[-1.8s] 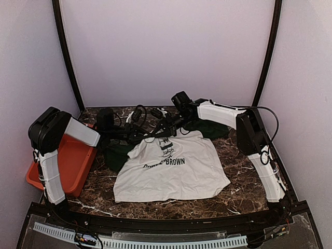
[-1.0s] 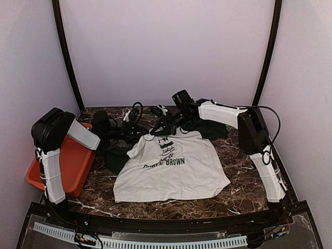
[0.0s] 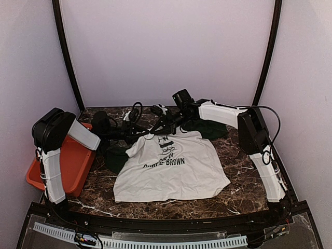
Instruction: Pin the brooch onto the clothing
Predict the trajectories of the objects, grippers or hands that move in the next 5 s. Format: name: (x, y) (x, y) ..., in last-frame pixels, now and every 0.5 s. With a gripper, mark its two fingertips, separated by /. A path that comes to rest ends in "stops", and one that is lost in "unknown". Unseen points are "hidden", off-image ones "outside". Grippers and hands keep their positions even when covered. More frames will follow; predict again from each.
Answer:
white T-shirt with green sleeves: (171, 164) (171, 164) (171, 164) (171, 164) (171, 164) (171, 164) (171, 164) (172, 162) (172, 161) (174, 158) (176, 156)
round blue and yellow brooch: (149, 136) (149, 135) (149, 135) (150, 134) (150, 134) (151, 133) (154, 140) (157, 144) (158, 143) (160, 136) (163, 133)
robot's left gripper: (149, 134)/(149, 133) (149, 134)/(149, 133) (149, 134)/(149, 133) (150, 134)/(149, 133) (150, 134)/(150, 133) (148, 134)/(145, 126) (132, 129)/(141, 127) (129, 145)/(142, 149) (129, 142)/(138, 147) (128, 128)/(134, 134) (125, 120)/(128, 124)
robot's right gripper: (152, 133)/(152, 133) (152, 133)/(152, 133) (152, 132)/(152, 132) (152, 131)/(152, 131) (153, 131)/(153, 131) (154, 131)/(154, 131) (157, 137)/(158, 139) (170, 123)/(175, 125) (192, 129)/(199, 129) (206, 130)/(212, 130) (220, 130)/(226, 130)

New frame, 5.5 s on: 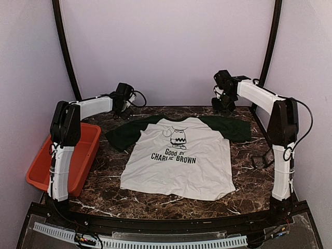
round blue and yellow brooch: (167, 133) (167, 133) (166, 133) (164, 134) (159, 135) stops
robot's left gripper: (115, 105)/(127, 116) (132, 97)/(144, 110) (136, 109)/(146, 123) (135, 108)/(145, 122) (134, 108)/(143, 121) (120, 107)/(132, 118) (137, 94)/(151, 104) (179, 113)/(190, 127) (177, 111)/(188, 125) (178, 114)/(189, 128) (177, 115)/(189, 129)
robot's right gripper: (215, 113)/(223, 112) (180, 132)/(195, 126) (162, 160)/(170, 156) (164, 164)/(170, 161) (169, 172)/(175, 168) (172, 145)/(187, 136) (215, 146)/(234, 141) (239, 161)/(260, 160) (253, 161)/(271, 168) (254, 158)/(269, 169) (256, 159)/(269, 172)

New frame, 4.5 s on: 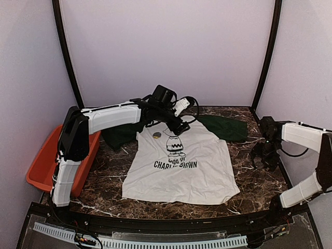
robot's left gripper: (178, 114)/(189, 129) (177, 115)/(188, 129) (174, 110)/(187, 124) (174, 118)/(188, 130) (174, 122)/(188, 133) (176, 121)/(189, 133) stops
robot's right gripper: (254, 158)/(269, 169) (256, 158)/(269, 171) (254, 159)/(267, 172) (253, 159)/(266, 172) (253, 159)/(266, 172) (255, 160)/(266, 172) (257, 157)/(266, 167) (255, 156)/(263, 166) (254, 157)/(262, 167) (256, 160)/(259, 164) (260, 154)/(262, 157)

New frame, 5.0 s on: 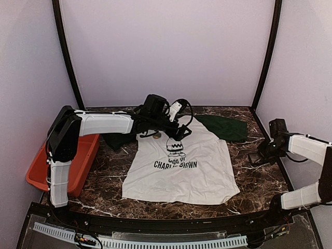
round white brooch: (255, 159) (255, 159) (245, 143) (228, 118) hidden hidden (164, 113) stops
robot's left gripper: (178, 122)/(191, 133) (178, 122)/(191, 133) (179, 122)/(191, 134) (164, 116)/(175, 122) (154, 115)/(165, 116) (147, 100)/(159, 99) (156, 113)/(164, 109) (158, 114)/(161, 110) (159, 110)/(160, 107) (160, 112)/(161, 110) (162, 110)/(162, 109)
robot's right gripper: (260, 154)/(262, 157) (257, 160)/(257, 161) (253, 144)/(253, 144) (205, 134)/(206, 134) (194, 119)/(194, 118) (170, 125)/(169, 124) (164, 113)/(164, 113) (164, 111)/(164, 110) stops

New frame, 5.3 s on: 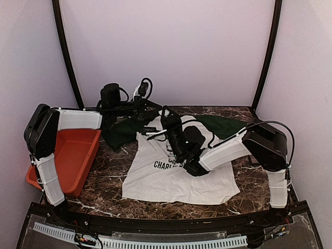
round white brooch: (164, 112) (162, 110) (158, 113) (157, 112) (161, 117) (164, 121) (164, 122) (165, 123) (169, 119) (173, 114) (172, 111)
robot's left gripper: (161, 109)/(161, 109) (159, 108)/(159, 107) (155, 110)/(155, 110) (154, 109)/(154, 109) (158, 113)/(158, 113) (161, 118)/(161, 118) (162, 120)/(162, 120) (163, 120)/(162, 119) (160, 115)/(158, 113) (167, 117)/(165, 115) (169, 118)/(168, 116)
robot's right gripper: (165, 112)/(164, 107) (174, 111)/(181, 94) (179, 98)/(195, 80) (169, 126)/(174, 120) (169, 120)/(170, 120) (169, 120)/(169, 120) (167, 122)/(167, 122) (167, 122)/(167, 122) (176, 115)/(176, 115) (175, 115)/(175, 115) (175, 112)/(175, 112)

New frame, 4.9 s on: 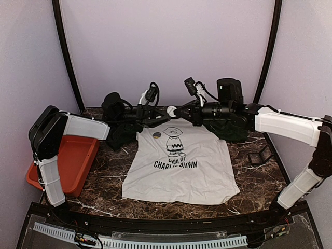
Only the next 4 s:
robot's left gripper: (169, 118)/(168, 116) (168, 118)/(166, 115) (169, 115)/(167, 112) (171, 115)/(169, 113) (171, 116)/(170, 115) (171, 116)/(170, 115) (171, 116)/(171, 115) (172, 115)/(170, 112) (163, 102)/(160, 100)

